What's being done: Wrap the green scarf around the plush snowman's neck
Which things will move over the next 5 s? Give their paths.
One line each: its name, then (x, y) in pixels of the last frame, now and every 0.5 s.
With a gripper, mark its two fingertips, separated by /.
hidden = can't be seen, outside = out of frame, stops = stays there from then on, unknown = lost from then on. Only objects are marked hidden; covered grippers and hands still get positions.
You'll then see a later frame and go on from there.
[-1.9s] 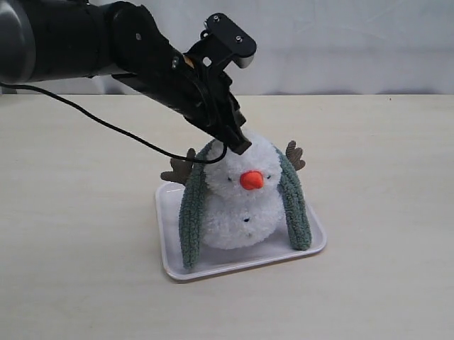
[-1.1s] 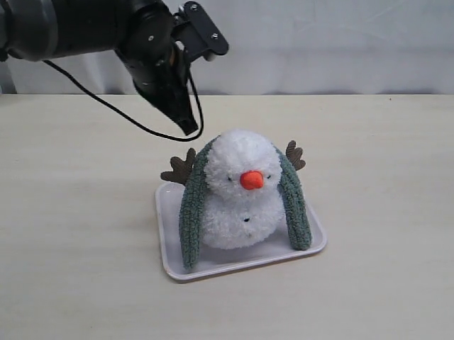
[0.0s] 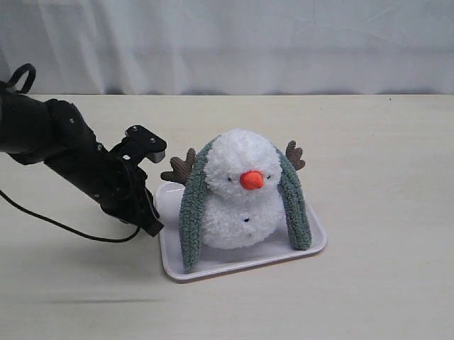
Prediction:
white plush snowman: (241, 190) (241, 190) (267, 191) (291, 193) stops
green scarf: (244, 201) (244, 201) (270, 203) (297, 205) (297, 205) (297, 205) (297, 205) (297, 205) (299, 209) stops
white rectangular tray: (238, 226) (238, 226) (258, 232) (278, 234) stops
robot's left gripper: (154, 219)/(154, 219) (150, 243)/(150, 243) (186, 260)/(186, 260) (243, 248)/(243, 248) (236, 186)/(236, 186) (207, 80)/(207, 80) (80, 85)/(80, 85) (230, 118)/(230, 118) (266, 140)/(266, 140) (271, 155)/(271, 155) (270, 158)/(270, 158)

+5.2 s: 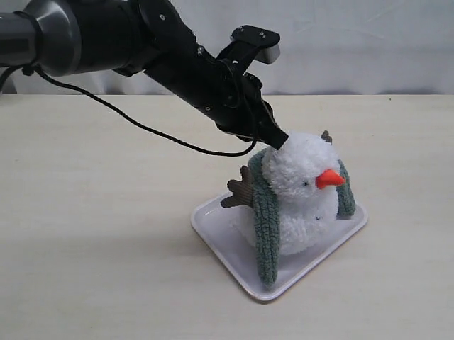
white plush snowman: (292, 194) (294, 195) (292, 194) (290, 193) (290, 193) (290, 193) (295, 193) (301, 192) stops
green scarf: (296, 211) (297, 213) (296, 213) (294, 212) (294, 212) (294, 212) (298, 211) (305, 209) (308, 207) stops
robot's left gripper: (278, 140)/(278, 140) (280, 172)/(280, 172) (259, 199)/(259, 199) (269, 192)/(269, 192) (284, 197)/(284, 197) (252, 227)/(276, 258) (257, 233)/(291, 262) (294, 234)/(295, 235) (311, 243)/(312, 243) (323, 226)/(334, 232) (317, 233)/(353, 257)

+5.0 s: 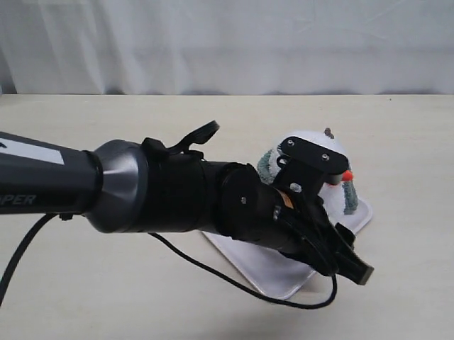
white plush snowman: (299, 191) (299, 191) (299, 191) (299, 191) (300, 191) (303, 192) (304, 191) (271, 177) (238, 165) (239, 173) (226, 163)
green scarf: (311, 205) (306, 210) (305, 211) (305, 211) (306, 211) (308, 211) (309, 211) (277, 195) (246, 182) (249, 190) (235, 181)
white rectangular tray: (284, 232) (284, 232) (284, 232) (284, 232) (284, 232) (284, 232) (284, 232) (254, 214) (225, 198) (234, 209) (218, 198)
robot's left gripper: (317, 233)/(353, 257) (357, 250)/(396, 281) (268, 264)/(278, 288) (216, 246)/(216, 246) (230, 243)/(224, 261) (242, 243)/(229, 269) (239, 251)/(228, 273) (201, 241)/(198, 246) (164, 222)/(161, 225) (159, 214)/(155, 216) (143, 198)/(139, 199)

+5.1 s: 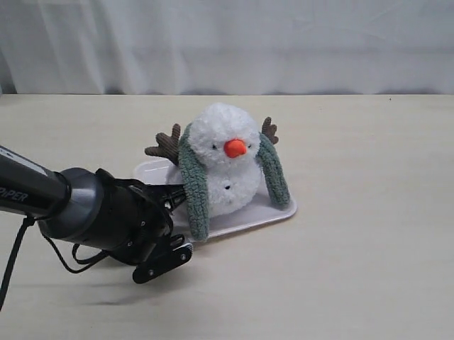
white plush snowman: (223, 160) (216, 165) (215, 165) stops
green scarf: (232, 178) (227, 184) (227, 184) (227, 184) (227, 184) (227, 184) (226, 185) (223, 185) (218, 187) stops
white rectangular tray: (214, 195) (212, 202) stops
robot's left gripper: (138, 202)/(135, 204) (149, 203)/(120, 219) (101, 218)/(76, 245) (92, 159)/(92, 159) (115, 103)/(115, 103) (66, 87)/(66, 87) (22, 88)/(22, 88) (22, 89)/(22, 89) (24, 89)/(24, 89) (31, 110)/(31, 110) (36, 112)/(36, 112)
robot's right gripper: outside outside outside (371, 120)/(407, 111) (316, 146)/(343, 131) (279, 171)/(298, 153) (272, 182)/(293, 161) (272, 189)/(275, 186) (253, 203)/(255, 201) (242, 233)/(244, 232) (233, 243)/(251, 231)

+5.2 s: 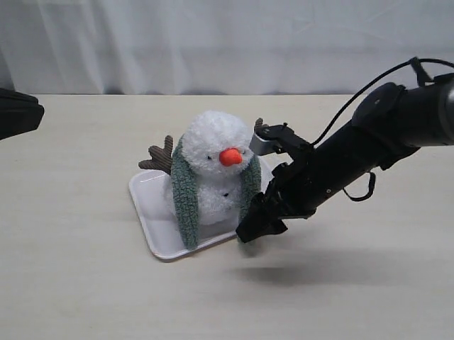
robot's left gripper: (34, 114)/(34, 114) outside outside outside outside outside outside outside outside outside outside
robot's right gripper: (241, 235)/(264, 220) (270, 214)/(282, 202) (297, 118)/(300, 117) (304, 111)/(307, 110) (304, 111)/(307, 110) (304, 110)/(307, 109) (305, 108)/(308, 107) (306, 108)/(308, 107) (306, 108)/(308, 107) (306, 108)/(308, 107) (305, 122)/(307, 121)

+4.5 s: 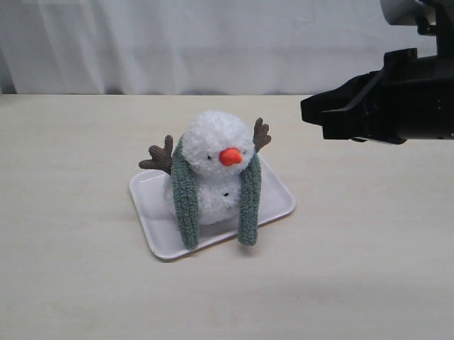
robot's right gripper: (306, 108)/(308, 107) (305, 122)/(307, 121) (379, 136)/(382, 134) outside outside outside outside outside outside outside outside

